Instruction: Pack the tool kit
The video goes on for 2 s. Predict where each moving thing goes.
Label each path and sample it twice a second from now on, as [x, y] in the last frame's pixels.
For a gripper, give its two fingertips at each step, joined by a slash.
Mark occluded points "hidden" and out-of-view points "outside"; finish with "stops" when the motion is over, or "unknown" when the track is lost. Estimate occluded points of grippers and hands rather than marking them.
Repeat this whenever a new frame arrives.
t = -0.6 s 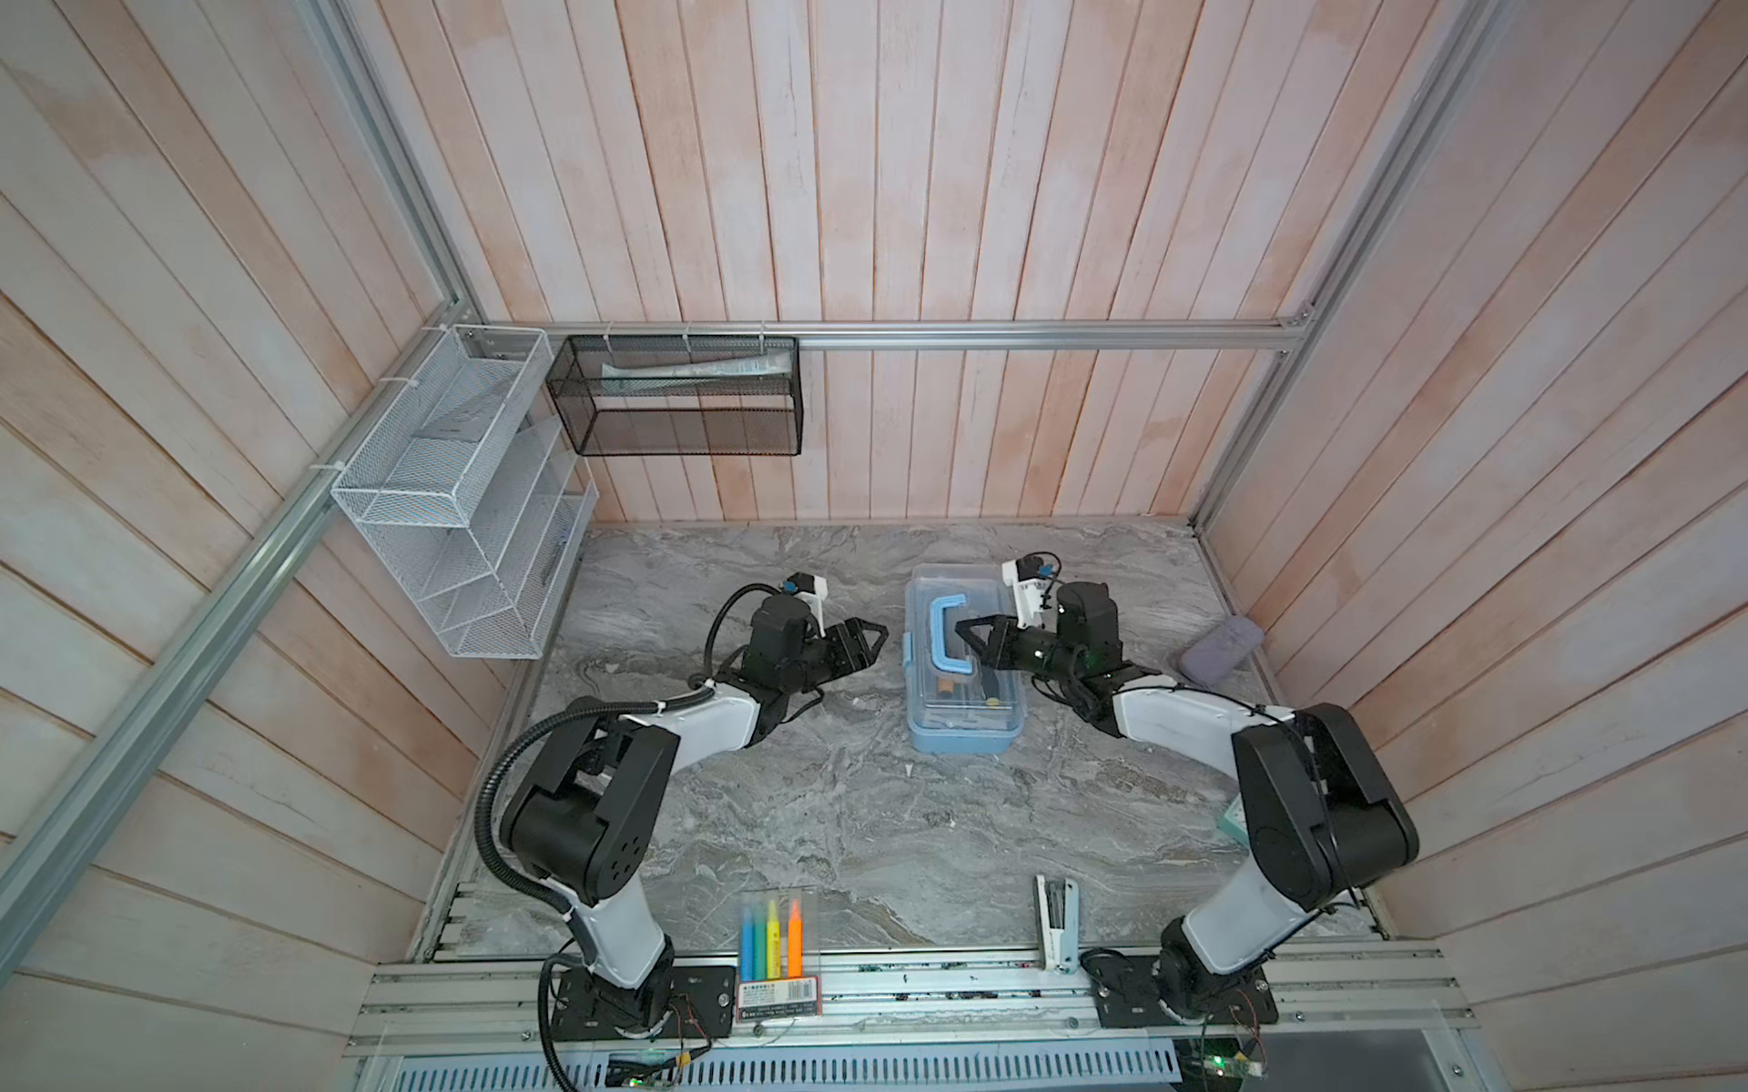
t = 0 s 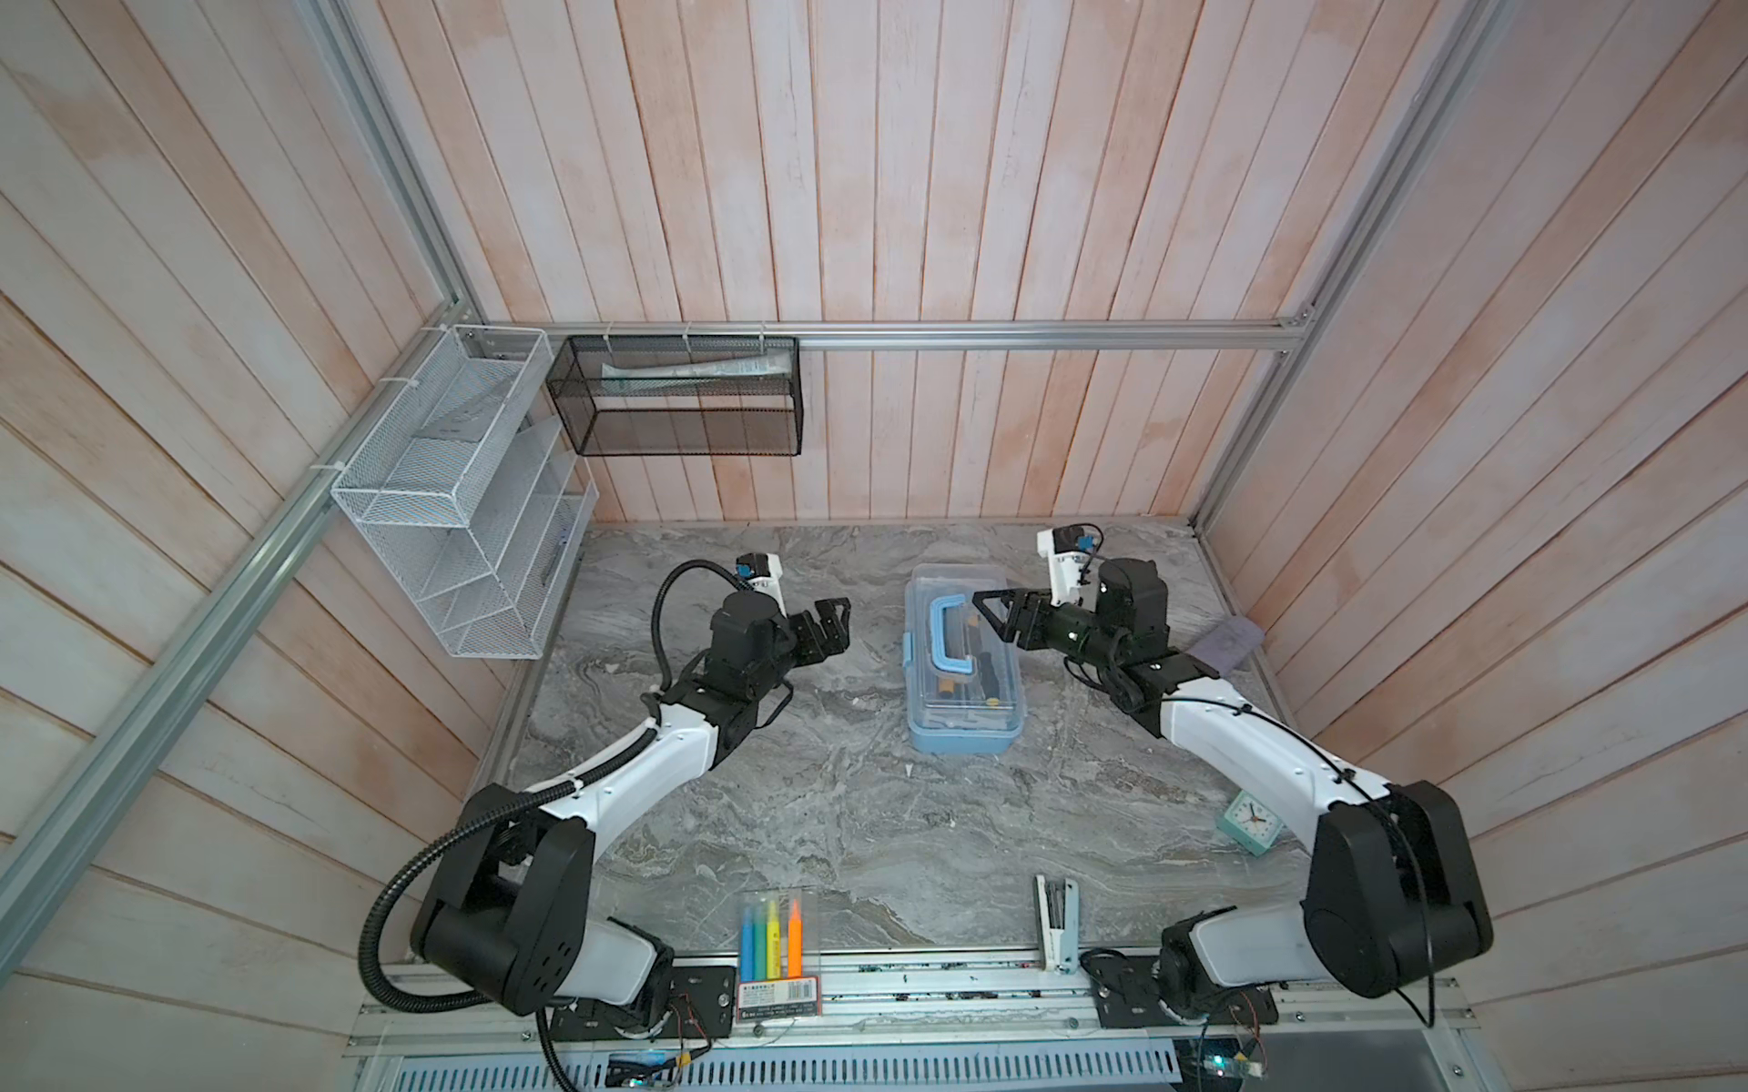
robot's left gripper: [792, 617]/[847, 604] [721, 638]/[791, 633] [611, 683]/[677, 665] [627, 672]/[693, 659] [624, 668]/[691, 655]
robot's right gripper: [974, 597]/[999, 597] [959, 644]/[1016, 625] [972, 637]/[1034, 622] [1014, 635]/[1079, 632] [1137, 670]/[1211, 691]

